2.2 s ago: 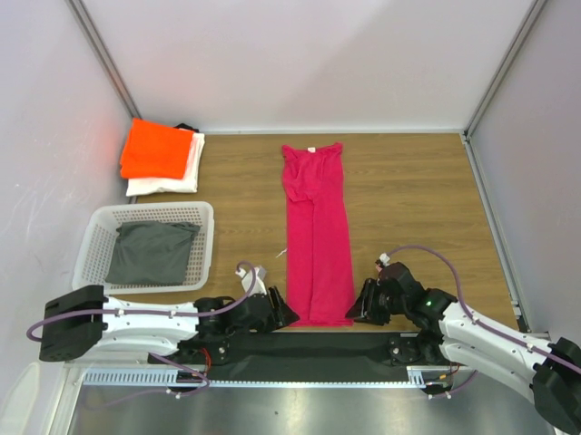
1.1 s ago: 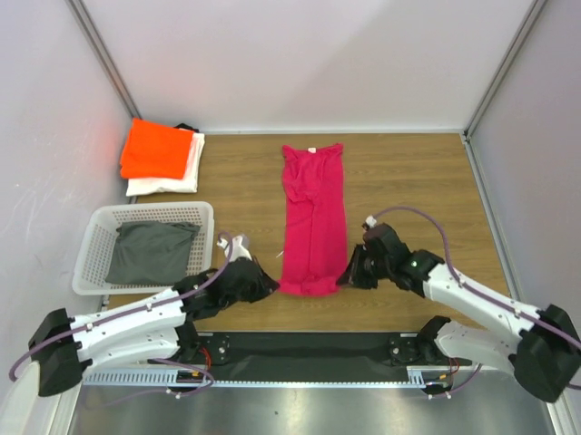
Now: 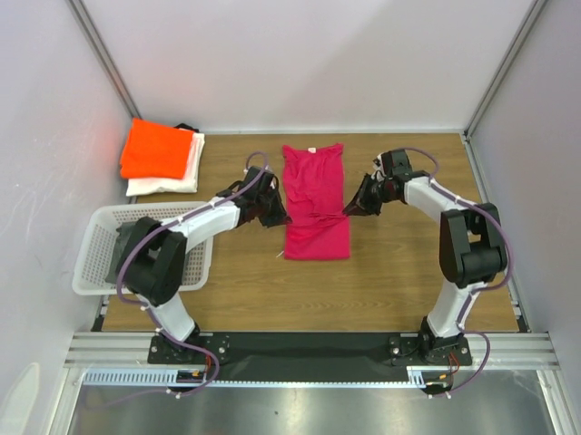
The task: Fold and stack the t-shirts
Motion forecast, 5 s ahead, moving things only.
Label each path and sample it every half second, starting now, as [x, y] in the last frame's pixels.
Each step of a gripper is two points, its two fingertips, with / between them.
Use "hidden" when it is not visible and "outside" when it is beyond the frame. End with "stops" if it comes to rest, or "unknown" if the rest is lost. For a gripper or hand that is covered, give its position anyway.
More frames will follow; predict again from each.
robot's left gripper: [290, 221]/[290, 221] [289, 220]/[289, 220] [290, 215]/[290, 215] [285, 183]/[305, 175] [286, 221]/[308, 219] [298, 217]/[305, 216] [296, 212]/[300, 210] [294, 211]/[303, 207] [282, 238]/[301, 234] [282, 253]/[298, 247] [288, 253]/[297, 250]
robot's right gripper: [344, 213]/[344, 213] [340, 209]/[340, 209] [342, 205]/[342, 205] [336, 165]/[348, 172] [344, 212]/[356, 220] [333, 227]/[336, 228] [339, 249]/[341, 249] [345, 248]/[349, 250] [345, 243]/[361, 249] [346, 248]/[358, 253] [349, 252]/[351, 253]

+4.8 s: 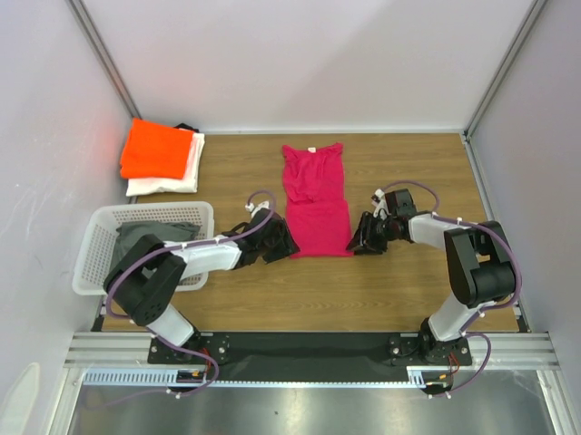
pink t-shirt: [316, 201] [317, 209] [317, 238] [309, 230] [307, 221] [308, 207] [318, 201] [323, 197] stops
robot's left gripper: [284, 255]/[298, 249] [288, 258]/[288, 258] [275, 281]/[275, 281] [268, 249]/[268, 249] [280, 194]/[280, 194] [291, 170]/[291, 170] [308, 165]/[311, 164] [294, 144]/[316, 141] [301, 168]/[319, 168] [313, 163]/[318, 161] [314, 165]/[319, 162]
robot's right gripper: [347, 249]/[354, 252] [347, 264]/[347, 264] [346, 295]/[346, 295] [340, 253]/[340, 253] [344, 215]/[344, 215] [347, 200]/[347, 200] [359, 197]/[359, 197] [357, 154]/[366, 159] [340, 179]/[348, 183] [342, 183]/[346, 186] [342, 168]/[347, 171]

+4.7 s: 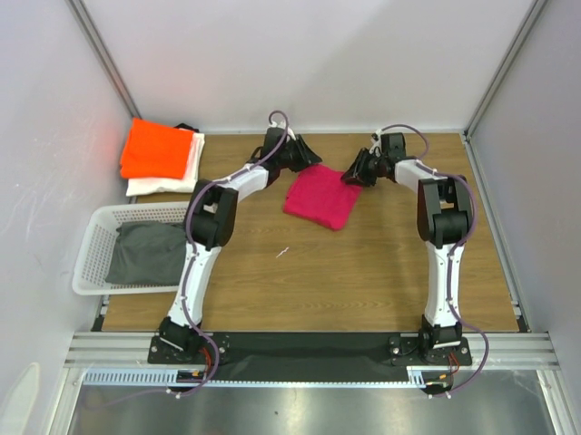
pink t-shirt: [323, 196] [324, 194] [324, 194] [323, 194] [321, 196] [318, 198] [318, 198] [318, 198] [317, 197] [315, 195] [311, 193]
robot's left gripper: [317, 162]/[321, 160] [304, 162]/[317, 157] [287, 151]/[304, 151] [290, 191]/[305, 191] [296, 210]/[300, 210] [277, 162]/[293, 159] [282, 175]/[296, 170] [287, 179]/[298, 174] [295, 176]/[295, 176] [291, 173]/[291, 173] [286, 172]/[286, 172]
robot's right gripper: [342, 179]/[347, 182] [342, 156]/[351, 161] [355, 173]/[366, 180] [350, 181]/[358, 186] [335, 173]/[343, 177] [347, 150]/[363, 158] [344, 166]/[356, 172] [340, 173]/[350, 177] [344, 174]/[344, 174] [343, 173]/[343, 173] [335, 166]/[335, 166]

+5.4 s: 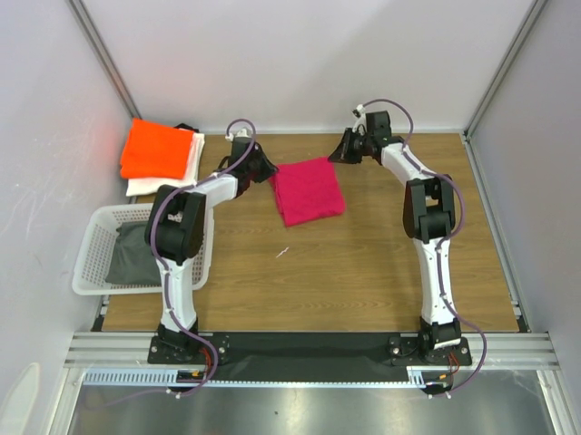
pink t-shirt: [308, 191] [308, 191] [308, 191] [308, 191] [304, 188] [268, 166] [243, 155] [220, 154] [201, 151] [176, 143] [160, 141]
robot's left gripper: [276, 170]/[276, 170] [263, 178]/[280, 169] [270, 193]/[290, 183] [275, 202]/[294, 192] [287, 193]/[287, 193] [256, 157]/[256, 157] [216, 143]/[216, 143] [209, 140]/[209, 140] [188, 138]/[188, 138] [164, 130]/[164, 130] [138, 127]/[138, 127]
robot's right gripper: [330, 160]/[330, 160] [322, 157]/[337, 162] [353, 159]/[372, 169] [363, 172]/[383, 183] [366, 173]/[387, 183] [374, 162]/[396, 174] [377, 166]/[398, 179] [376, 170]/[398, 184] [376, 173]/[397, 186] [369, 176]/[390, 189] [362, 180]/[384, 193]

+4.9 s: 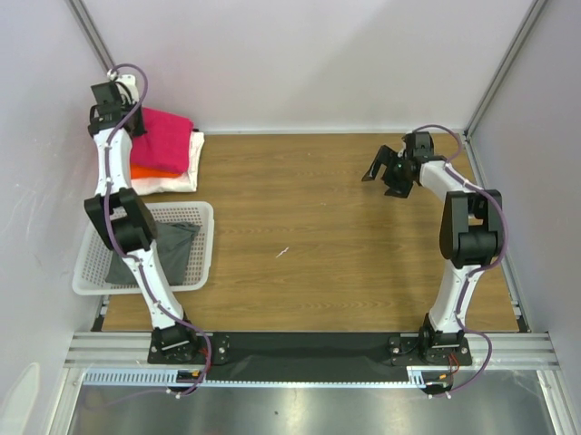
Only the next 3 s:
robot's left gripper: [141, 129]/[141, 129] [132, 134]/[137, 134] [121, 134]/[149, 130] [154, 133]/[178, 128] [174, 149]/[198, 146] [150, 136]/[186, 135] [161, 229]/[189, 217]
robot's right gripper: [363, 180]/[385, 193] [360, 178]/[382, 191] [357, 177]/[379, 189] [357, 181]/[379, 193] [358, 170]/[380, 182] [393, 126]/[418, 138] [398, 208]/[422, 220]

